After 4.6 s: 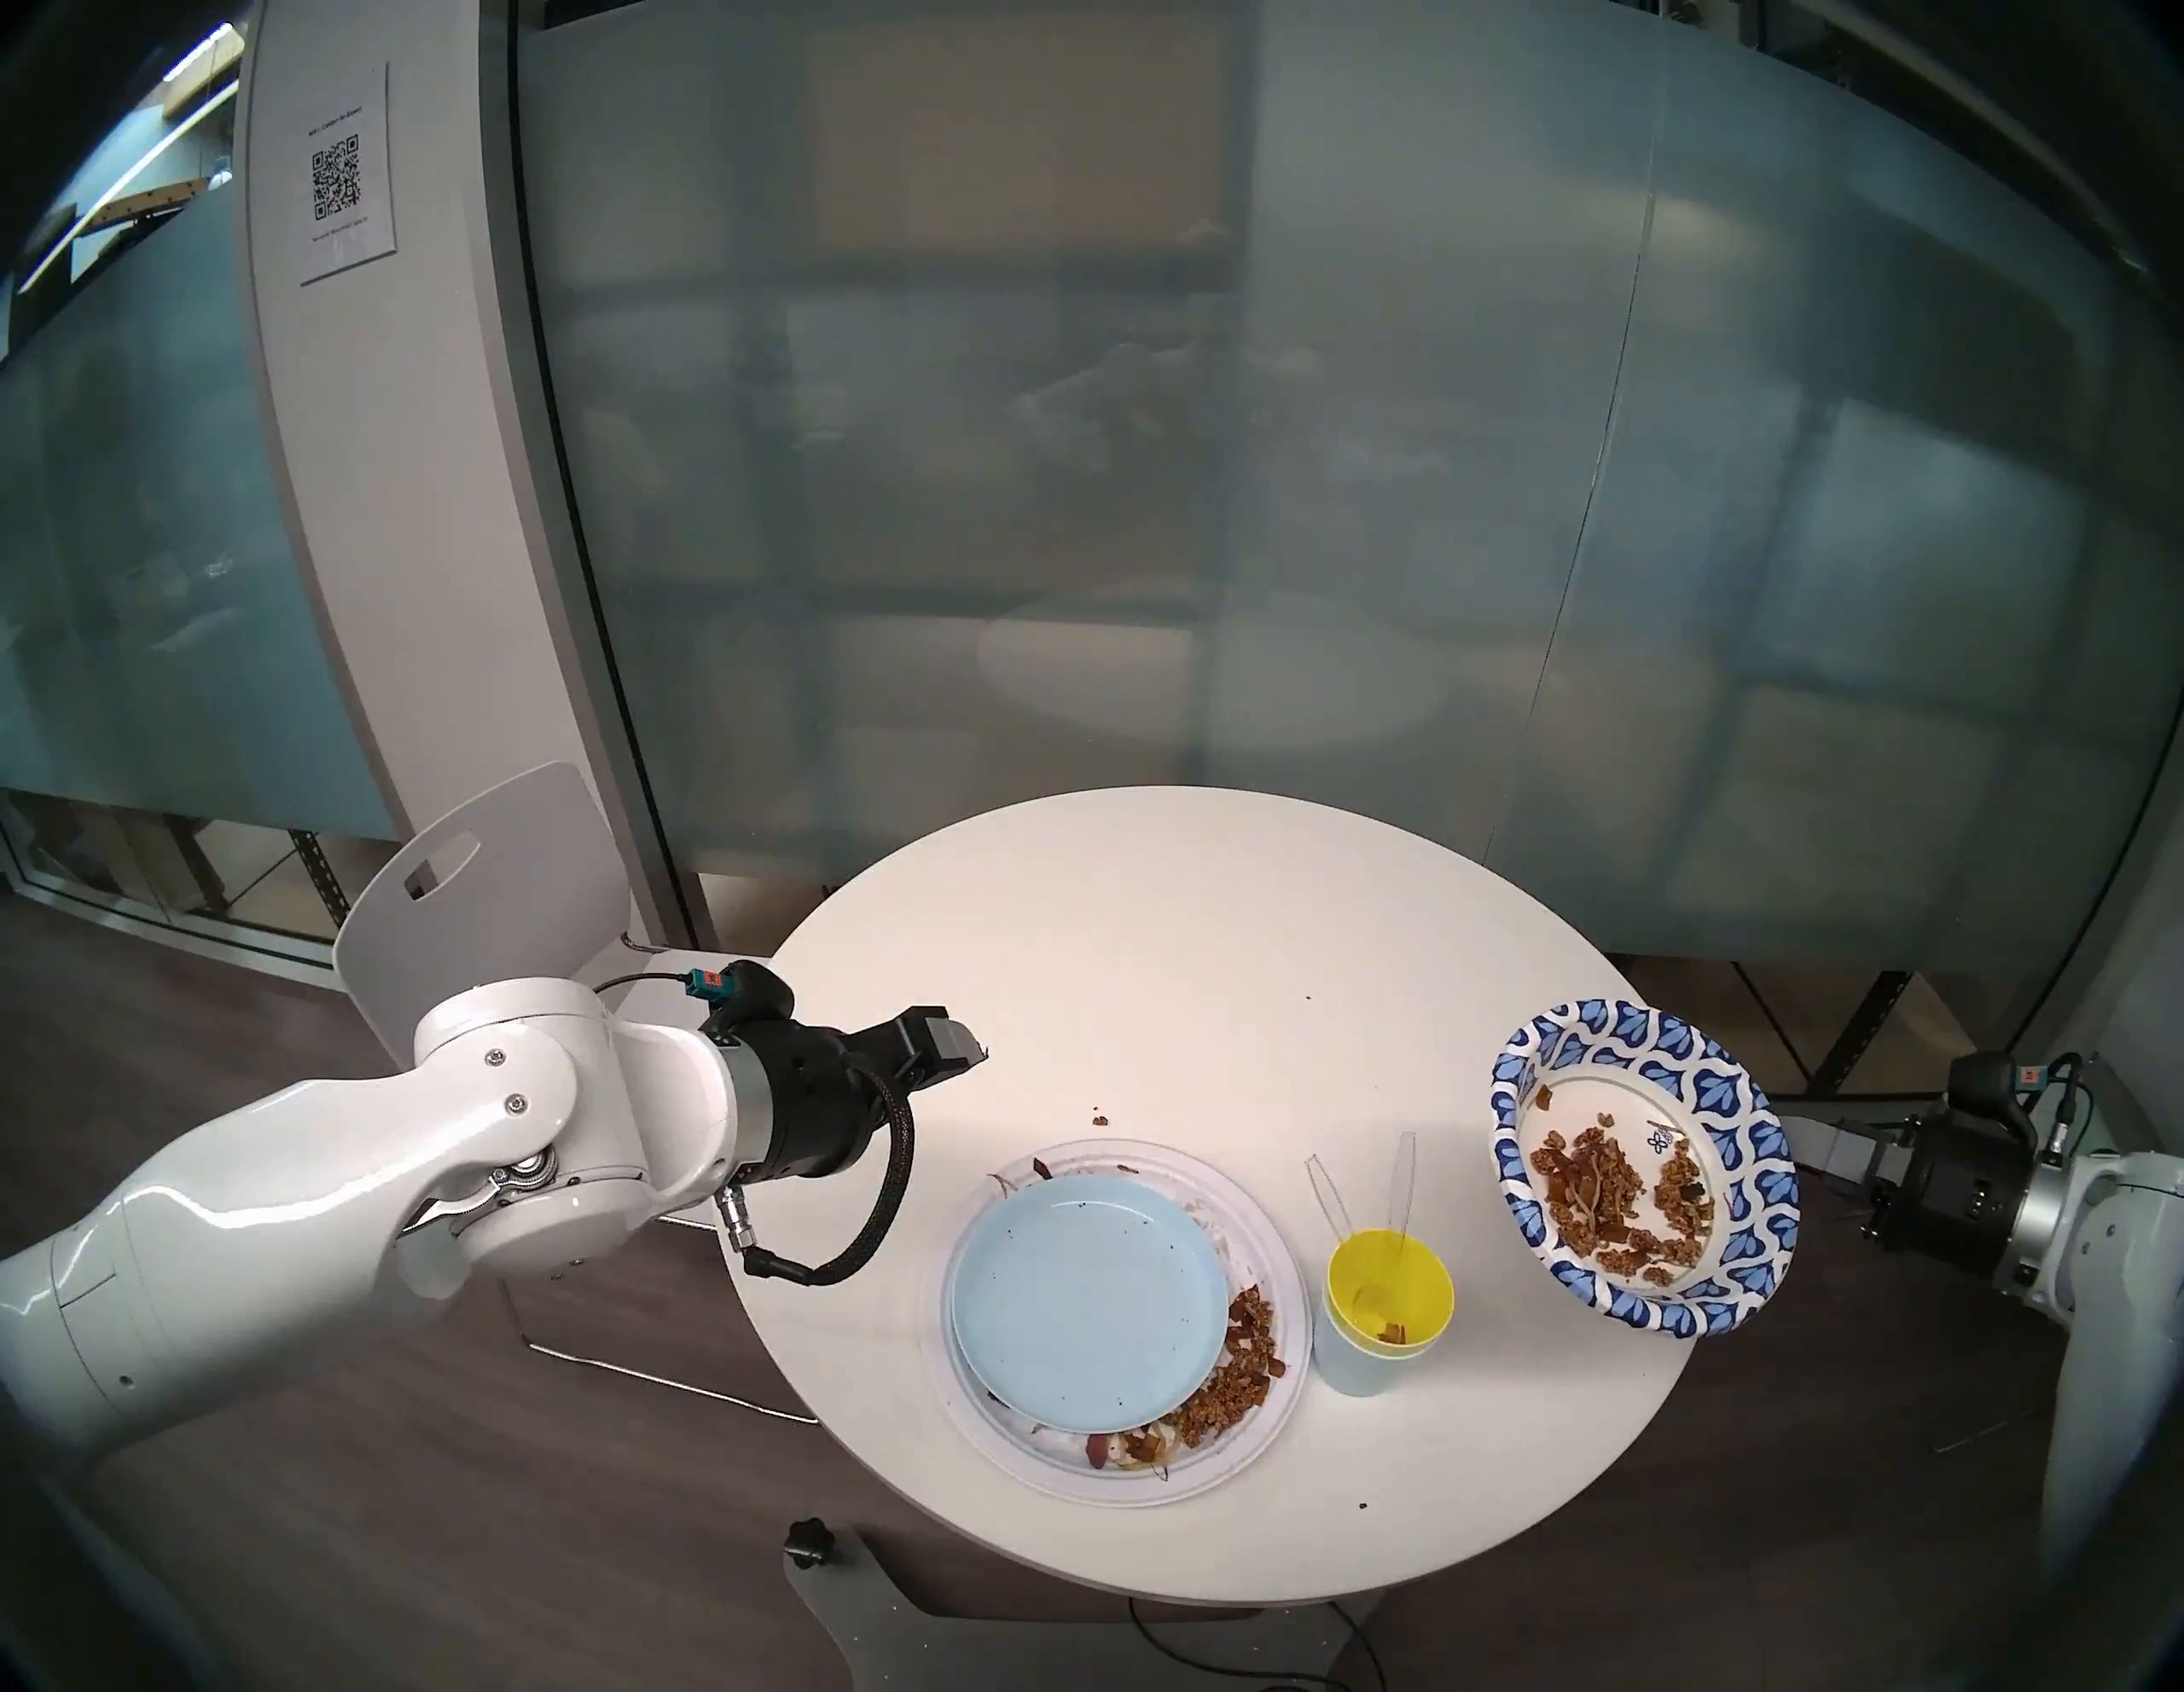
blue patterned paper bowl: [1645, 1167] [1553, 1153] [1482, 1122] [1443, 1080] [1406, 1030] [1355, 986] [1279, 973] [1211, 992] [1177, 1056] [1154, 1122] [1131, 1172]
pink plate: [1648, 1184] [1560, 1163] [1491, 1128] [1450, 1085] [1414, 1037] [1367, 993] [1293, 976] [1227, 992] [1192, 1054] [1165, 1118] [1138, 1165]
robot's right gripper: [1736, 1123]/[1735, 1122] [1630, 1076]/[1629, 1075] [1548, 1035]/[1547, 1035] [1521, 994]/[1520, 994] [1495, 959]/[1494, 959] [1451, 935]/[1450, 935] [1380, 924]/[1378, 924] [1300, 958]/[1298, 957] [1255, 994]/[1253, 994] [1229, 1054]/[1227, 1054] [1190, 1079]/[1189, 1079]

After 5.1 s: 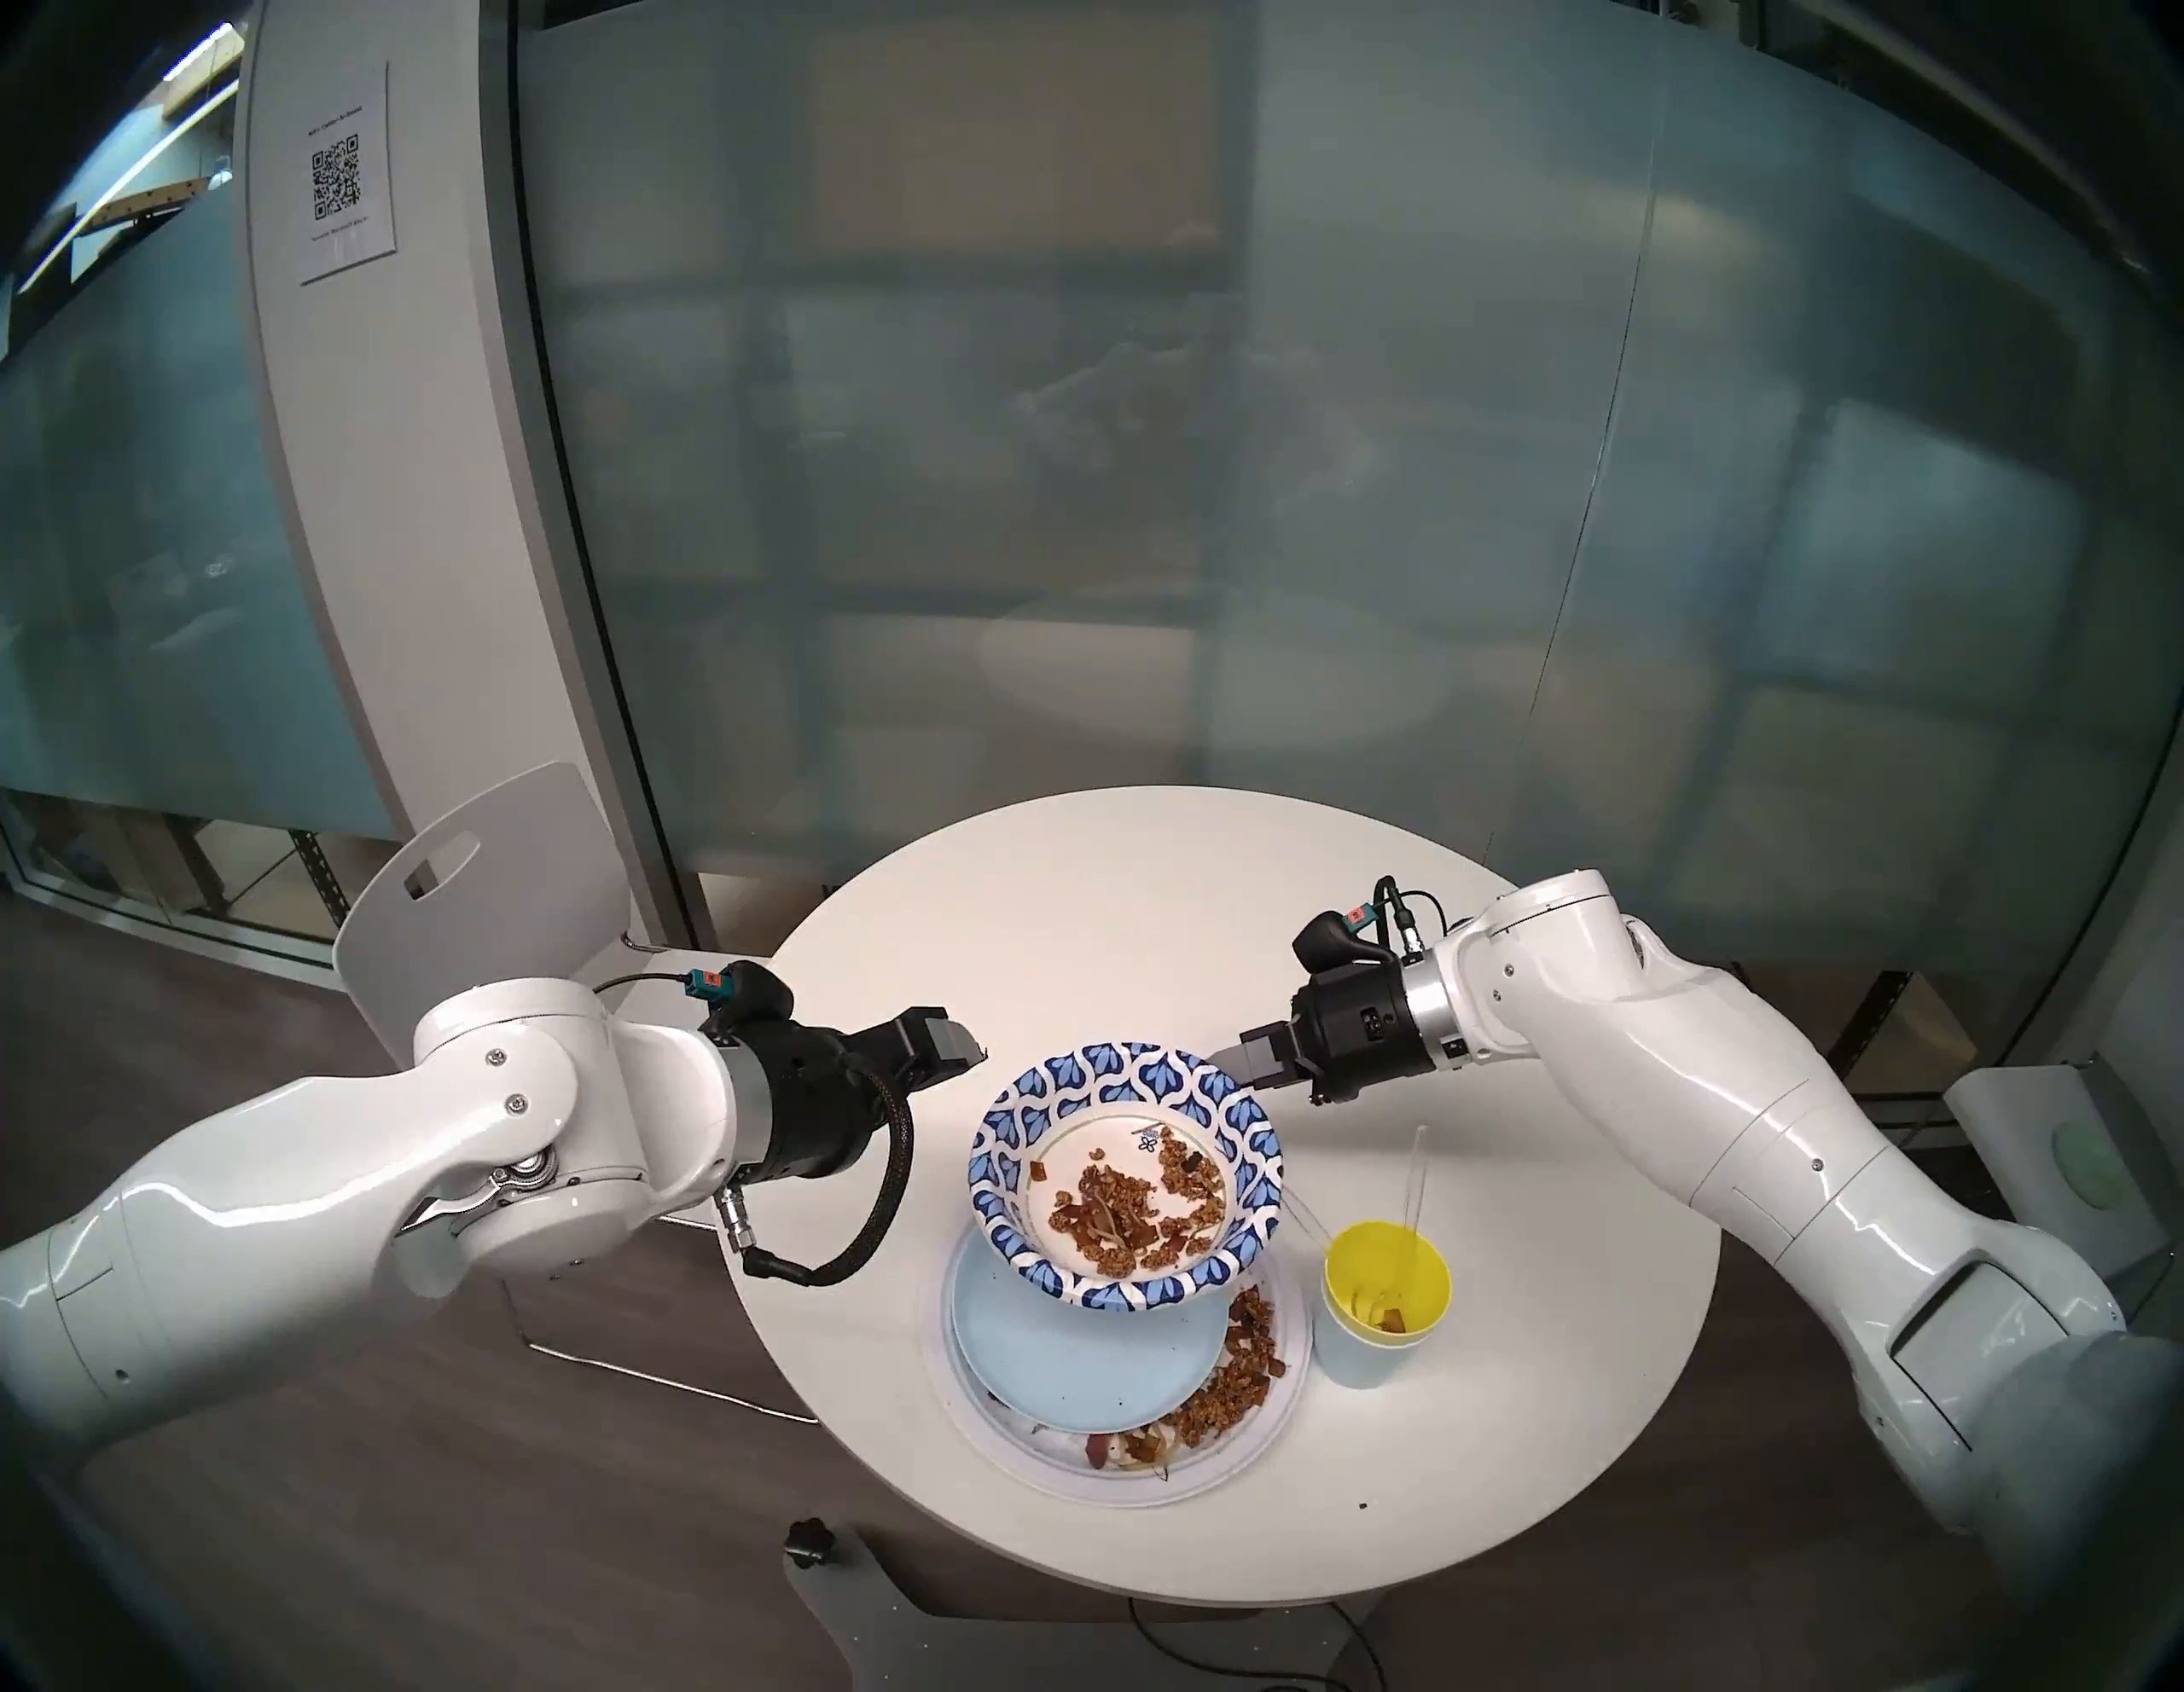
blue patterned paper bowl: [1126, 1177] [1095, 1177] [1136, 1150] [1131, 1142] [1124, 1135] [1115, 1131] [1101, 1137] [1079, 1157] [1058, 1177] stops
pink plate: [1133, 1170] [1099, 1173] [1136, 1139] [1131, 1134] [1123, 1128] [1110, 1120] [1095, 1125] [1076, 1147] [1058, 1170] stops
robot's left gripper: [895, 1107]/[977, 1052] [894, 1107]/[977, 1052] [894, 1107]/[977, 1052] [894, 1107]/[977, 1051] [892, 1107]/[975, 1052] [888, 1107]/[971, 1052] [838, 1092]/[919, 1035] [787, 1071]/[863, 1012] [786, 1059]/[862, 998] [793, 1060]/[868, 1000] [804, 1066]/[879, 1007]
robot's right gripper: [1183, 1082]/[1182, 1082] [1149, 1080]/[1148, 1080] [1181, 1036]/[1180, 1036] [1193, 1023]/[1192, 1023] [1156, 1040]/[1155, 1040] [1139, 1029]/[1137, 1029] [1119, 1020]/[1117, 1020] [1108, 1050]/[1106, 1050] [1103, 1076]/[1102, 1076] [1097, 1097]/[1096, 1097] [1113, 1077]/[1112, 1078]

